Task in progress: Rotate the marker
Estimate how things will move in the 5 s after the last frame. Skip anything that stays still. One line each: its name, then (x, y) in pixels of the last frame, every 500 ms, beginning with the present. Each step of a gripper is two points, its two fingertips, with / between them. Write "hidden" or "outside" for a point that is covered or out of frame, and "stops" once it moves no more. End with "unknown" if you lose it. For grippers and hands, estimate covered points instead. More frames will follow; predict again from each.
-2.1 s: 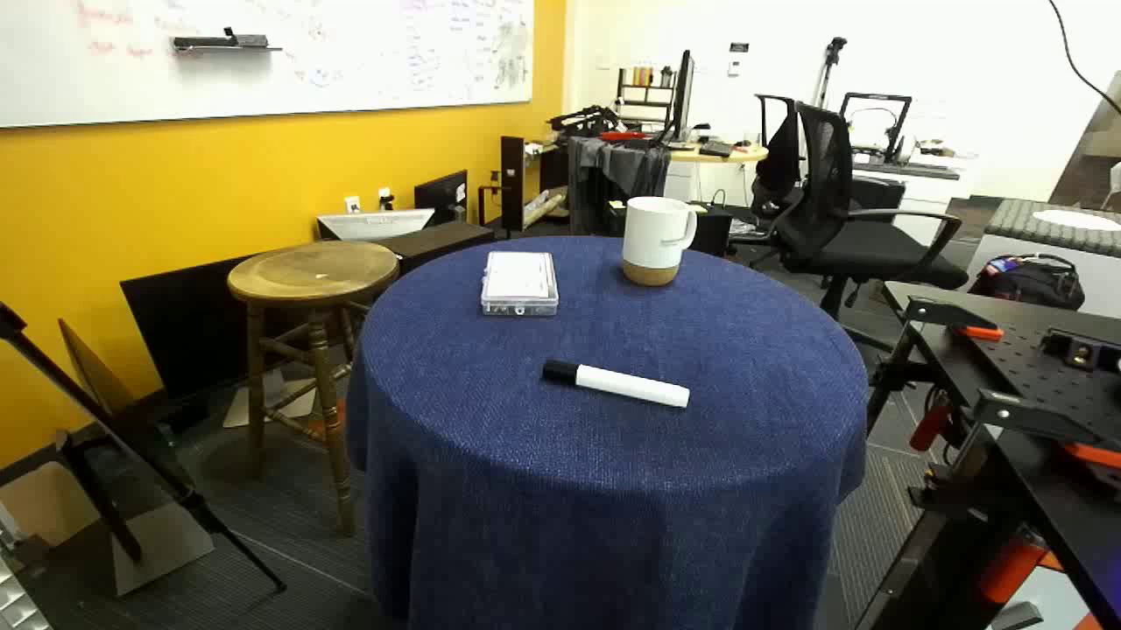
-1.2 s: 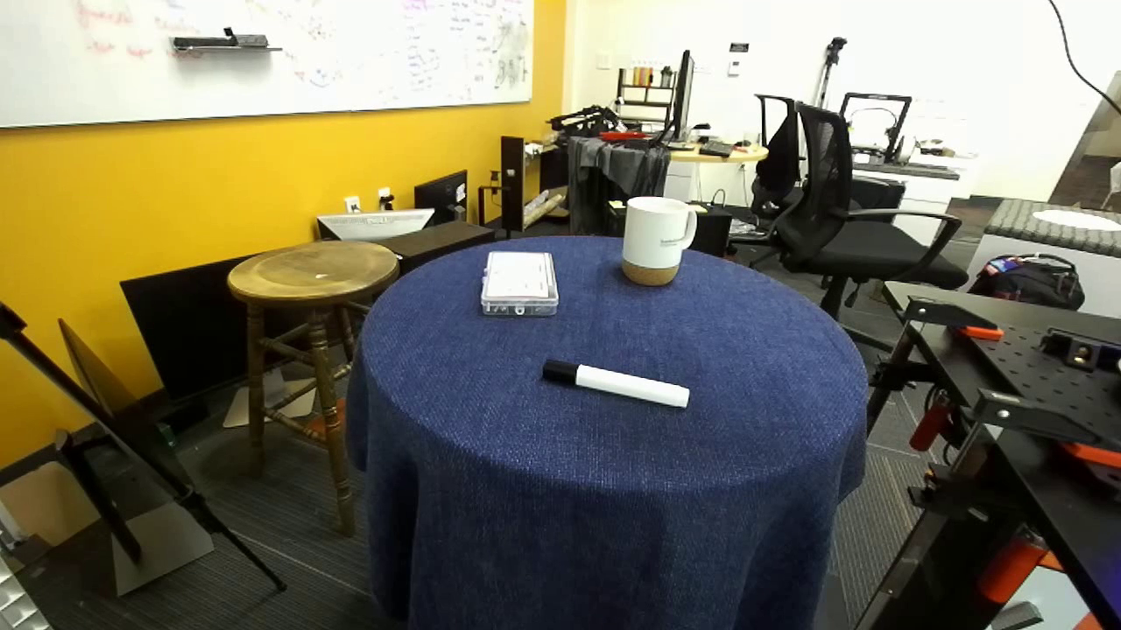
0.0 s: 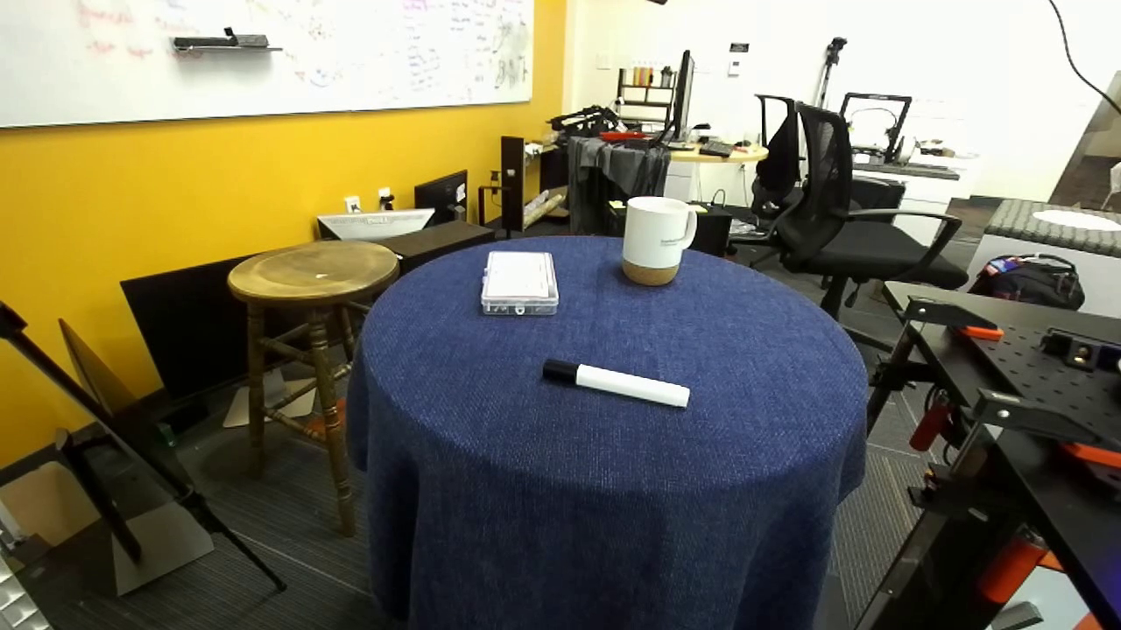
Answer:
gripper: outside (645, 23)/outside (614, 56)/(623, 34) (600, 179)/(592, 179) (617, 233)/(605, 244) (610, 258)/(597, 275) (624, 297)/(614, 325) (621, 333)/(605, 368) (617, 340)/(599, 376) (609, 351)/(591, 390) (600, 374)/(590, 396)

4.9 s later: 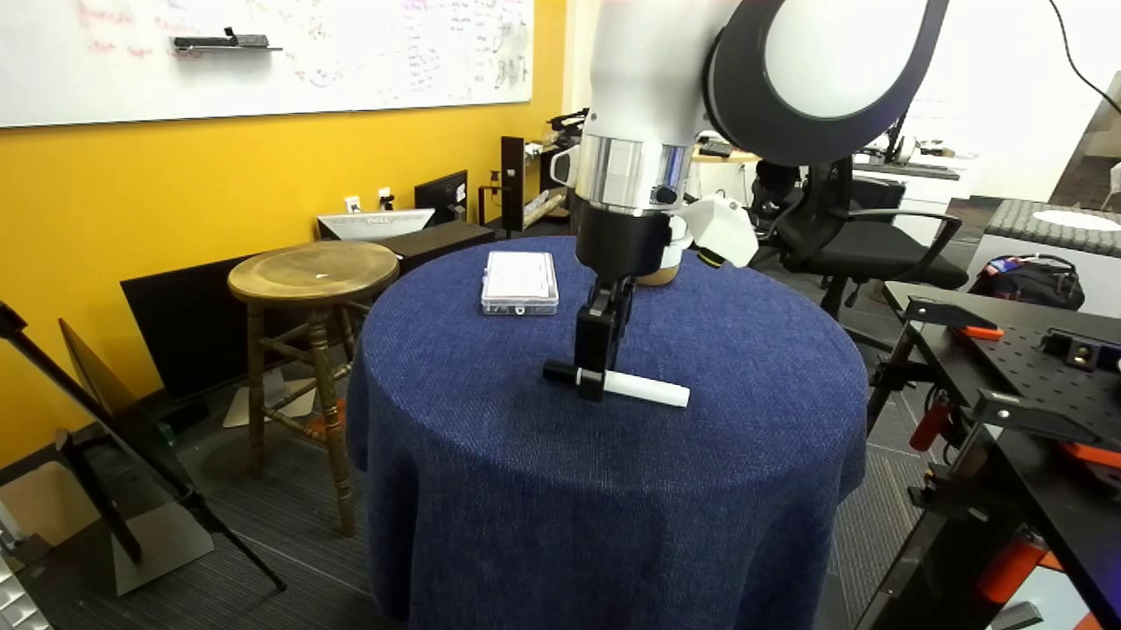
white marker with black cap: (617, 383) (615, 385) (611, 372) (616, 353) (644, 321) (672, 286) (645, 282) (625, 295) (611, 312) (598, 361) (594, 366)
gripper: (603, 368)/(591, 397) (595, 380)/(590, 390) (594, 373)/(589, 384) (587, 348)/(583, 358) (631, 325)/(634, 335) (651, 290)/(660, 299) (624, 289)/(639, 296) (613, 307)/(631, 311) (601, 324)/(620, 326) (588, 333)/(617, 336) (562, 326)/(640, 334)

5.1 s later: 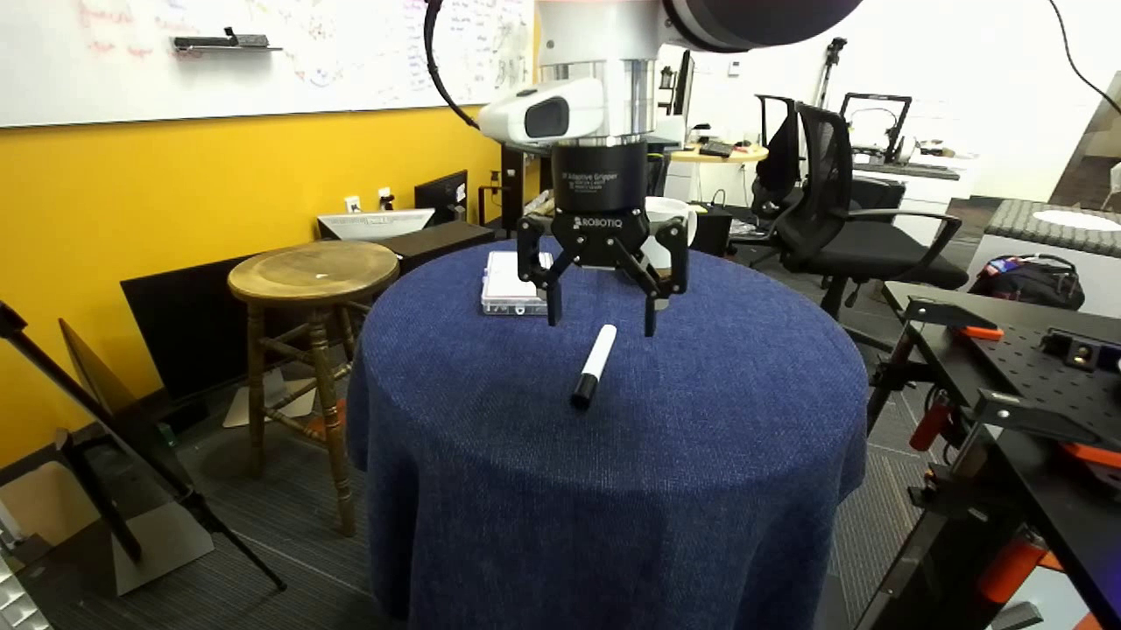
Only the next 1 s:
gripper: (559, 324)/(644, 333) (554, 321)/(642, 338) (553, 286)/(619, 313)

